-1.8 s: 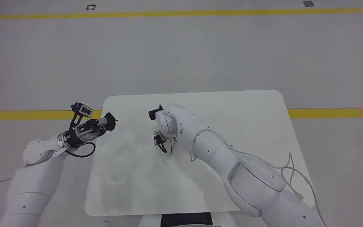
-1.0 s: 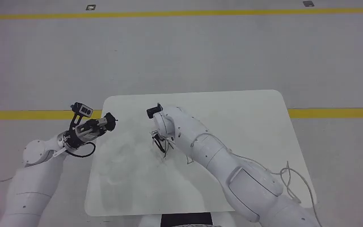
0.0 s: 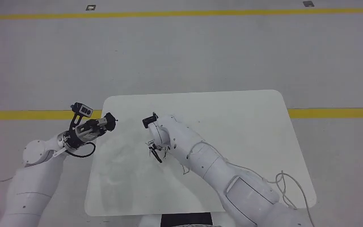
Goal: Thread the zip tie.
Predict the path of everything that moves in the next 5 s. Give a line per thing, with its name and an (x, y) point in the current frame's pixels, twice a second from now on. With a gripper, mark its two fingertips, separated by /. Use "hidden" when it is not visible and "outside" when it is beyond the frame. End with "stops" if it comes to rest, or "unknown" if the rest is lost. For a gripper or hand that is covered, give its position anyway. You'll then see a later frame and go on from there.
robot's right gripper: (157, 149)/(168, 144) (159, 145)/(171, 140) (159, 146)/(169, 142) (161, 147)/(169, 144) (161, 147)/(168, 144) (162, 145)/(170, 142) (164, 146)/(170, 143) (167, 144)/(168, 144) (166, 142)/(166, 142) (163, 142)/(163, 142) (161, 142)/(161, 142)

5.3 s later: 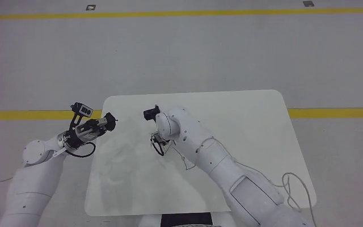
black zip tie: hidden hidden (159, 141) (156, 136) (148, 123) (140, 111) (142, 101) (143, 91) (140, 91) (137, 92) (136, 92)
black zip tie: (115, 120) (115, 120) (115, 120) (115, 120) (115, 120) (115, 120) (120, 112) (126, 105) (130, 103) stops
robot's left gripper: (115, 118)/(115, 118) (115, 118)/(115, 118) (115, 118)/(115, 118) (115, 118)/(115, 118) (115, 118)/(115, 118) (115, 118)/(115, 118) (119, 115)/(119, 114) (124, 103)/(124, 103) (129, 102)/(129, 101) stops
robot's right gripper: (159, 142)/(160, 141) (158, 139)/(158, 139) (157, 139)/(157, 139) (154, 135)/(155, 135) (148, 120)/(148, 120) (139, 108)/(139, 108) (140, 105)/(140, 105) (145, 87)/(146, 88) (142, 87)/(142, 87) (136, 89)/(136, 89) (135, 90)/(135, 90)

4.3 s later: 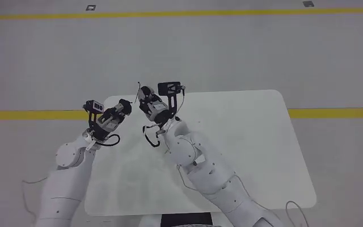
black zip tie: (138, 92) (136, 92) (135, 92) (133, 93) (134, 92) (133, 93) (134, 93) (133, 94) (133, 94) (133, 96) (133, 98)
robot's right gripper: (138, 90)/(138, 90) (135, 89)/(135, 89) (134, 90)/(135, 90) (133, 89)/(133, 89) (134, 88)/(134, 88) (132, 90)/(133, 90) (133, 90)/(134, 90) (133, 90)/(133, 90) (133, 90)/(134, 90) (133, 93)/(133, 93) (132, 95)/(132, 95)

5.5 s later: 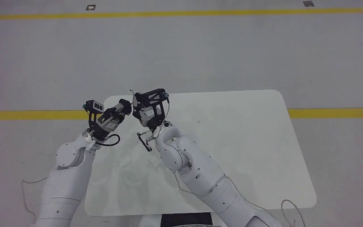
black zip tie: (133, 100) (132, 102) (131, 103) (132, 102) (128, 98) (124, 94) (124, 94) (124, 94) (123, 94) (133, 100) (130, 104)
black zip tie: (130, 103) (130, 103) (130, 103) (130, 103) (128, 100) (124, 98) stops
robot's left gripper: (129, 102)/(129, 101) (129, 102)/(129, 101) (129, 102)/(129, 101) (129, 102)/(129, 101) (126, 99)/(126, 98) (124, 98)/(124, 98) stops
robot's right gripper: (132, 96)/(133, 96) (131, 99)/(132, 98) (131, 100)/(131, 100) (129, 100)/(151, 93) (138, 103)/(172, 91) (136, 106)/(170, 89) (124, 116)/(154, 89) (127, 106)/(137, 96) (127, 104)/(132, 98) (139, 104)/(140, 103) (149, 108)/(150, 107)

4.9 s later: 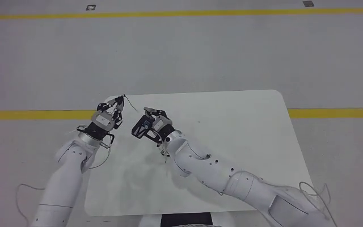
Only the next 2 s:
black zip tie: (130, 103) (126, 106) (126, 106) (131, 109) (133, 111)
black zip tie: (123, 96) (123, 96) (123, 96) (128, 99) (131, 101)
robot's left gripper: (123, 97)/(123, 97) (123, 97)/(123, 97) (123, 97)/(123, 97) (123, 97)/(123, 97) (131, 104)/(131, 104)
robot's right gripper: (146, 108)/(146, 108) (151, 113)/(176, 96) (154, 109)/(188, 91) (163, 98)/(191, 89) (163, 98)/(191, 89)

